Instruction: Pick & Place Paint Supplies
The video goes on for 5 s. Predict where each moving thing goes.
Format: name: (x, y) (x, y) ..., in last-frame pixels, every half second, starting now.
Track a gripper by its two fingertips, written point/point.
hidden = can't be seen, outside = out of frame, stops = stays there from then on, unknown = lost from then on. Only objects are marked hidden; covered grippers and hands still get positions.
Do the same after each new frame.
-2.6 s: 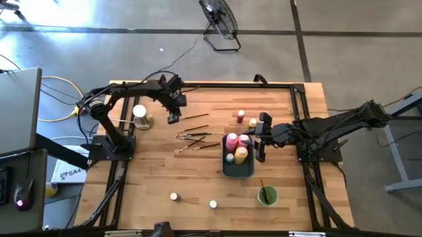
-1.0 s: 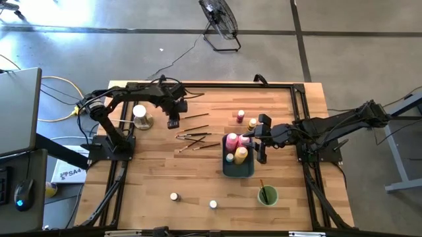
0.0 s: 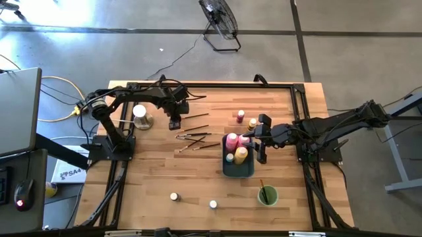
thin brown paintbrush: (194, 117) (194, 117) (194, 120) (198, 116) (203, 107) (206, 105) (207, 109) (208, 113) (208, 113) (209, 112) (214, 116)
robot's left gripper: (179, 119)/(179, 123) (179, 122)/(179, 122) (179, 121)/(179, 121) (182, 117)/(182, 117) (186, 107)/(186, 107) (191, 108)/(191, 108) (193, 116)/(193, 116) (193, 116)/(193, 116) (193, 117)/(193, 117) (194, 114)/(194, 114) (194, 112)/(195, 116)
robot's right gripper: (242, 143)/(243, 137) (242, 143)/(243, 137) (242, 143)/(243, 137) (242, 143)/(243, 137) (228, 140)/(229, 133) (216, 126)/(218, 118) (215, 115)/(217, 108) (217, 111)/(218, 106) (218, 107)/(218, 107) stops

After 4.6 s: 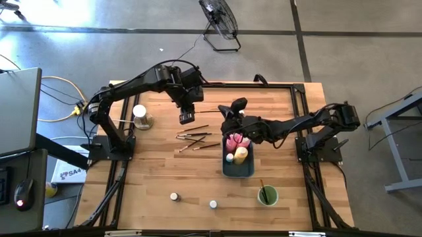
thin brown paintbrush: (209, 111) (215, 117) (221, 123) (226, 128) stops
tall pink paint bottle: (231, 142) (232, 146) (232, 150) stops
small teal paint bottle: (229, 158) (230, 163) (230, 168) (230, 172) stops
robot's left gripper: (194, 114)/(194, 114) (194, 112)/(195, 117) (187, 107)/(188, 114) (187, 107)/(188, 113) (190, 105)/(192, 111) (191, 104)/(193, 111) (191, 104)/(192, 111) (191, 104)/(193, 111) (197, 105)/(198, 112) (203, 124)/(203, 130) (198, 128)/(198, 135)
robot's right gripper: (218, 107)/(219, 107) (219, 108)/(219, 108) (224, 106)/(224, 106) (226, 105)/(226, 105) (231, 108)/(231, 108) (237, 134)/(237, 134) (242, 156)/(242, 156) (243, 157)/(243, 157) (246, 156)/(246, 156) (247, 157)/(247, 157) (247, 152)/(248, 152)

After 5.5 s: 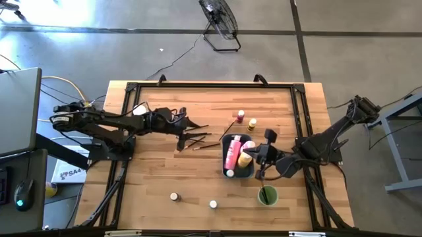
robot's left gripper: (201, 128)/(201, 135) (184, 121)/(184, 129) (180, 124)/(180, 131) (182, 118)/(183, 124) (203, 121)/(204, 128) (204, 109)/(206, 114) (200, 92)/(202, 97) (202, 96)/(204, 100) (205, 89)/(208, 92) (213, 94)/(216, 96) (213, 90)/(215, 95)
robot's right gripper: (243, 150)/(243, 150) (242, 150)/(242, 150) (245, 150)/(245, 150) (260, 137)/(260, 137) (258, 130)/(258, 130) (257, 129)/(257, 129) (257, 111)/(257, 111) (262, 99)/(262, 99) (263, 89)/(263, 89) (260, 80)/(260, 80) (253, 81)/(253, 81)

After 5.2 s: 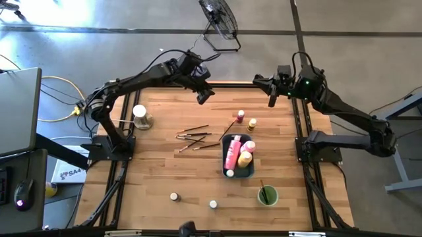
robot's left gripper: (212, 88)/(214, 93) (200, 94)/(202, 98) (183, 115)/(184, 121) (183, 122)/(183, 123) (176, 124)/(176, 124) (174, 128)/(175, 130) (175, 125)/(176, 130) (174, 129)/(176, 134) stops

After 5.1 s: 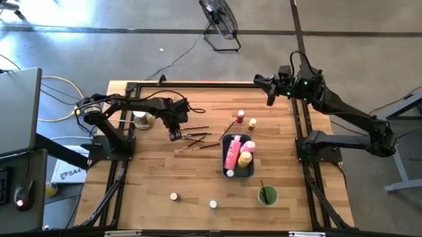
thin dark paintbrush: (193, 128) (194, 134) (196, 120) (198, 103) (200, 83) (205, 86) (209, 88) (216, 104) (220, 101) stops
robot's left gripper: (177, 131)/(177, 131) (178, 136)/(178, 136) (184, 126)/(184, 126) (187, 103)/(187, 103) (177, 90)/(177, 90) (176, 94)/(176, 94) (188, 98)/(188, 98) (198, 112)/(198, 112) stops
robot's right gripper: (254, 81)/(254, 81) (254, 81)/(254, 81) (253, 83)/(253, 83) (253, 81)/(253, 81) (250, 79)/(250, 79) (233, 88)/(233, 88) (225, 92)/(225, 92) (226, 97)/(226, 97) (228, 101)/(228, 101) (230, 105)/(230, 101) (227, 105)/(227, 97)

